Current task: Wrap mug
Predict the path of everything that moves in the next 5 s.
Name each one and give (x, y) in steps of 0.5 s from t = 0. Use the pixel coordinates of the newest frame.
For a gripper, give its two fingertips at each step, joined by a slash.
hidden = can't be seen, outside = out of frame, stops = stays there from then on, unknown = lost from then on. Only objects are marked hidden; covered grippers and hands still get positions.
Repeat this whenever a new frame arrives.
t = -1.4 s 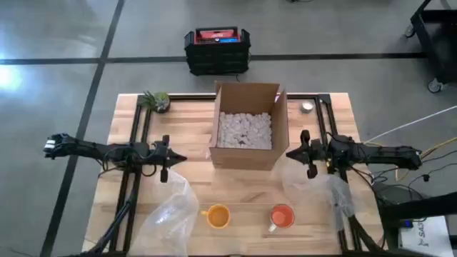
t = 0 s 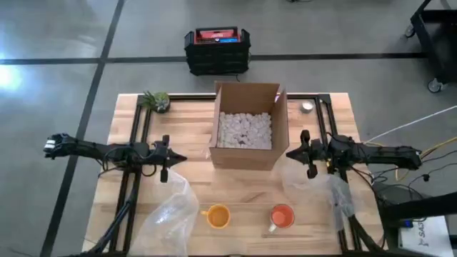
left gripper: (187, 158)/(187, 158) (186, 153)/(186, 153) (184, 148)/(184, 148) (179, 150)/(179, 149) (177, 174)/(178, 171) (178, 181)/(181, 174) (181, 179)/(185, 170) (179, 182)/(184, 174) (173, 182)/(176, 178) (176, 176)/(177, 175) (185, 156)/(186, 155)

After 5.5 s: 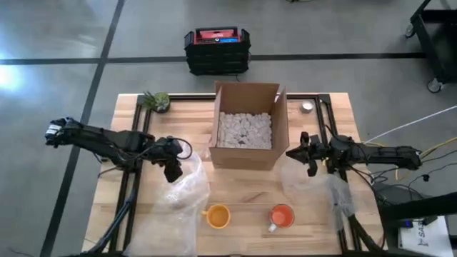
left gripper: (178, 157)/(179, 153) (189, 156)/(191, 146) (178, 175)/(182, 165) (164, 195)/(170, 188) (166, 193)/(170, 189) (168, 189)/(170, 186) (170, 183)/(171, 181) (171, 180)/(172, 178) (171, 180)/(172, 178) (171, 180)/(172, 179) (174, 183)/(175, 182)
right gripper: (286, 153)/(286, 153) (286, 153)/(286, 153) (286, 153)/(286, 153) (286, 153)/(286, 153) (286, 152)/(286, 153) (290, 148)/(290, 150) (280, 153)/(280, 154) (272, 161)/(272, 164) (263, 182)/(264, 185) (243, 185)/(244, 187) (225, 180)/(225, 182)

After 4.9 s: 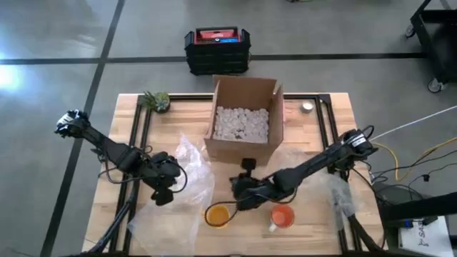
yellow mug: (218, 216) (218, 216) (219, 212) (219, 210) (218, 210) (218, 208) (225, 201) (233, 193) (250, 186) (266, 179) (271, 177)
left gripper: (172, 182)/(174, 181) (181, 187)/(182, 186) (183, 186)/(184, 184) (181, 185)/(182, 181) (170, 184)/(174, 177) (170, 183)/(175, 176) (172, 184)/(177, 177) (174, 184)/(178, 178) (174, 185)/(178, 179) (175, 186)/(179, 180) (161, 197)/(168, 189)
right gripper: (229, 178)/(230, 181) (207, 187)/(207, 190) (206, 183)/(207, 186) (206, 179)/(207, 184) (212, 190)/(215, 201) (220, 209)/(224, 220) (224, 205)/(227, 212) (231, 200)/(232, 204) (247, 191)/(248, 195) (263, 183)/(264, 187) (256, 184)/(257, 194)

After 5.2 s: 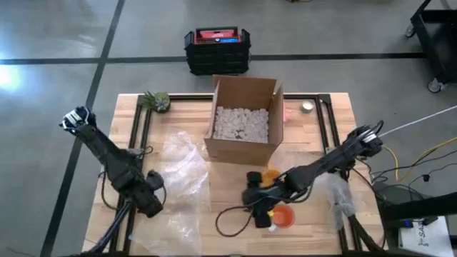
clear bubble wrap sheet: (173, 198) (172, 198) (175, 197) (182, 193) (193, 184) (203, 178) (206, 178) (204, 186) (201, 195) stops
left gripper: (151, 204)/(160, 195) (153, 204)/(159, 197) (163, 208)/(165, 205) (184, 198)/(185, 196) (207, 184)/(208, 183) (216, 180)/(217, 178) (206, 183)/(206, 182) (186, 199)/(187, 197) (177, 218)/(179, 216) (181, 221)/(182, 219) (187, 208)/(188, 206)
right gripper: (247, 187)/(249, 201) (233, 198)/(237, 212) (222, 201)/(225, 213) (217, 195)/(220, 206) (217, 199)/(218, 206) (218, 194)/(219, 202) (222, 179)/(223, 186) (225, 176)/(225, 178) (223, 176)/(224, 181) (219, 181)/(220, 191) (204, 204)/(206, 209)

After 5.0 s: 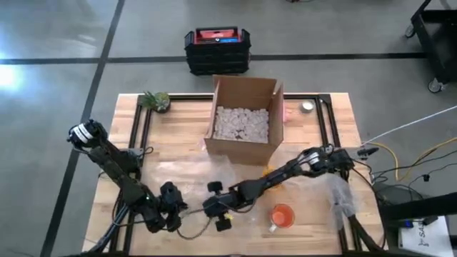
clear bubble wrap sheet: (201, 196) (203, 197) (203, 199) (203, 199) (203, 200) (202, 203) (200, 206) stops
left gripper: (187, 208)/(188, 206) (180, 222)/(181, 220) (174, 228)/(175, 226) (178, 219)/(179, 217) (179, 216)/(180, 213) (177, 221)/(178, 218) (170, 228)/(171, 226) stops
right gripper: (204, 204)/(206, 209) (209, 189)/(210, 192) (215, 187)/(216, 191) (210, 188)/(212, 198) (202, 206)/(205, 212) (209, 196)/(211, 200) (217, 189)/(219, 194) (241, 181)/(243, 189) (266, 172)/(266, 183) (267, 174)/(267, 184) (267, 179)/(267, 184)

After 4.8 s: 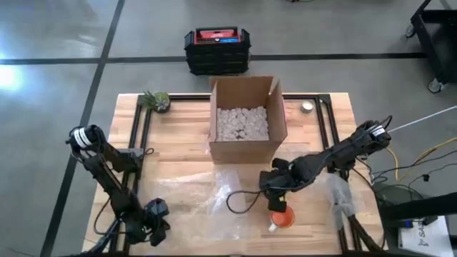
yellow mug: hidden hidden (253, 186) (215, 196) (200, 199) (196, 205) stops
left gripper: (169, 228)/(169, 226) (170, 228)/(171, 226) (172, 227)/(173, 225) (174, 225)/(175, 223) stops
right gripper: (268, 178)/(268, 183) (266, 180)/(266, 184) (250, 188)/(251, 192) (217, 200)/(218, 204) (200, 203)/(202, 207) (198, 204)/(201, 212) (215, 220)/(219, 229) (223, 226)/(227, 233) (228, 229)/(230, 233) (219, 225)/(220, 228) (201, 216)/(202, 219)

